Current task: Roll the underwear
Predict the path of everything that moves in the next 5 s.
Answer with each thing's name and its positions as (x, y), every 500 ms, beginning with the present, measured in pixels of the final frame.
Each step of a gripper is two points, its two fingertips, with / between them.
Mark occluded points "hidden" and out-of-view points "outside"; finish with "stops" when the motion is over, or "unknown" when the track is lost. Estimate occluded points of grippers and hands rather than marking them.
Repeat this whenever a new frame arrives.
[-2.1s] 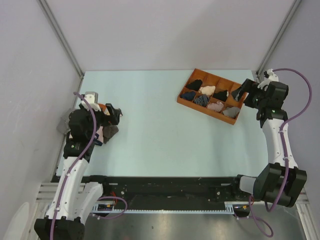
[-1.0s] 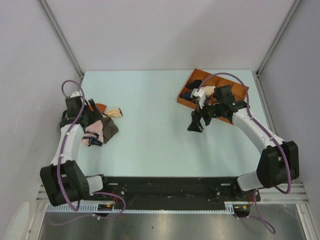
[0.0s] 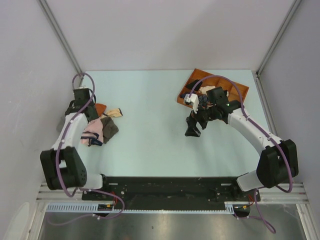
pink underwear with navy trim: (93, 133) (93, 133) (102, 100) (140, 118) (181, 145) (181, 145) (181, 145) (181, 143) (180, 134) (179, 130) (180, 130)
robot's left gripper: (87, 119)/(93, 117) (95, 123)/(95, 123) (94, 97)/(94, 97) (156, 97)/(156, 97) (146, 135)/(157, 135) (141, 127)/(155, 131) (131, 123)/(146, 125) (151, 128)/(162, 136) (159, 136)/(170, 146) (167, 139)/(177, 142) (173, 139)/(173, 139)
robot's right gripper: (185, 135)/(190, 122) (186, 135)/(190, 122) (186, 135)/(191, 122) (194, 128)/(200, 116) (197, 132)/(201, 119) (189, 158)/(181, 146) (185, 164)/(183, 162) (181, 140)/(181, 140) (177, 113)/(177, 113) (179, 111)/(179, 111) (181, 110)/(181, 110)

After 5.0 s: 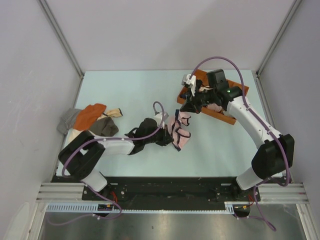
pink underwear with navy trim: (180, 130) (178, 133) (180, 147) (178, 142) (178, 142) (178, 142) (177, 142) (179, 143) (185, 146) stops
robot's left gripper: (173, 139)/(173, 139) (169, 135)/(169, 135) (166, 136)/(166, 136) (148, 111)/(161, 113) (148, 142)/(158, 145) (151, 144)/(160, 146) (157, 144)/(157, 144) (154, 145)/(154, 145) (157, 160)/(159, 161) (164, 138)/(175, 143) (175, 127)/(184, 130)
robot's right gripper: (181, 110)/(181, 110) (193, 119)/(193, 119) (194, 122)/(194, 122) (193, 112)/(195, 110) (192, 155)/(189, 149) (191, 160)/(186, 154) (192, 158)/(190, 155) (202, 149)/(202, 148) (212, 148)/(210, 142) (204, 136)/(205, 131) (202, 138)/(205, 134)

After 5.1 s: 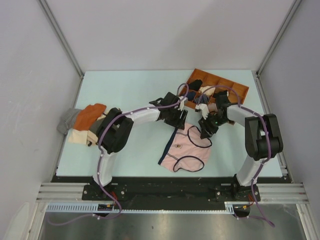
pink underwear with navy trim: (186, 147) (186, 147) (178, 141) (175, 139) (175, 139) (175, 140) stops
robot's left gripper: (176, 125)/(184, 129) (181, 126)/(181, 126) (163, 121)/(163, 121) (144, 108)/(157, 108) (131, 117)/(146, 119) (137, 129)/(151, 130) (152, 116)/(162, 118) (131, 107)/(146, 113) (126, 110)/(141, 116) (134, 112)/(148, 118) (152, 121)/(160, 122)
robot's right gripper: (201, 138)/(204, 134) (201, 131)/(201, 131) (189, 115)/(189, 115) (187, 150)/(184, 144) (184, 160)/(181, 156) (186, 162)/(186, 162) (186, 136)/(185, 128) (169, 115)/(172, 110) (164, 120)/(167, 116) (167, 119)/(167, 119) (167, 119)/(167, 119)

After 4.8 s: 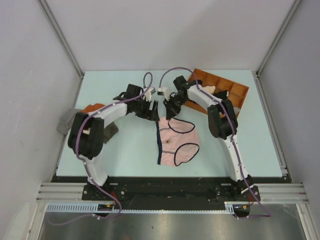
pink underwear with navy trim: (176, 141) (176, 141) (176, 141) (175, 137) (176, 143) (177, 148) stops
robot's left gripper: (149, 117)/(159, 120) (155, 121)/(160, 121) (159, 120)/(159, 120) (158, 113)/(158, 113) (160, 132)/(160, 132) (163, 146)/(163, 146) (162, 152)/(162, 152) (158, 155)/(158, 155) (155, 155)/(161, 158) (158, 148)/(161, 150) (160, 147)/(161, 147)
robot's right gripper: (167, 119)/(167, 119) (168, 119)/(168, 119) (168, 119)/(168, 119) (169, 114)/(169, 114) (174, 135)/(174, 135) (175, 151)/(175, 151) (175, 155)/(175, 155) (174, 158)/(174, 158) (174, 164)/(174, 161) (177, 152)/(176, 150) (176, 163)/(175, 162)

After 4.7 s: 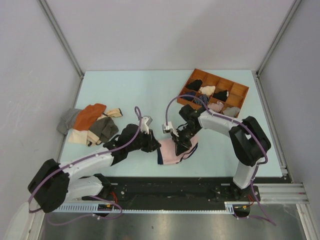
robot's left gripper: (159, 144)/(160, 145) (160, 149)/(161, 149) (153, 139)/(161, 140) (130, 115)/(145, 121) (139, 125)/(149, 142) (158, 146)/(159, 158) (168, 156)/(168, 169) (168, 156)/(168, 166) (168, 154)/(170, 167) (161, 142)/(170, 159) (145, 136)/(158, 151)
robot's right gripper: (176, 155)/(176, 154) (174, 164)/(173, 162) (175, 163)/(173, 158) (178, 165)/(174, 158) (178, 163)/(177, 162) (179, 156)/(179, 156) (178, 154)/(178, 154) (179, 154)/(179, 154) (180, 153)/(180, 153) (181, 160)/(180, 159) (177, 166)/(174, 161)

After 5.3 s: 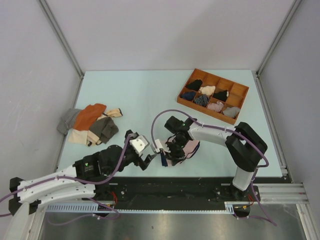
robot's left gripper: (143, 138)/(156, 153) (139, 137)/(152, 153) (142, 139)/(153, 156) (149, 144)/(156, 163) (163, 150)/(165, 166) (166, 162)/(166, 174) (165, 159)/(165, 169) (166, 161)/(166, 164) (163, 162)/(163, 162) (164, 149)/(164, 149) (162, 147)/(162, 147)
robot's right gripper: (173, 165)/(170, 161) (170, 163)/(170, 163) (168, 156)/(168, 156) (166, 160)/(166, 160) (173, 155)/(172, 152) (180, 139)/(179, 136) (180, 141)/(180, 137) (181, 142)/(180, 138) (183, 143)/(181, 140) (186, 146)/(184, 142) (184, 147)/(182, 142)

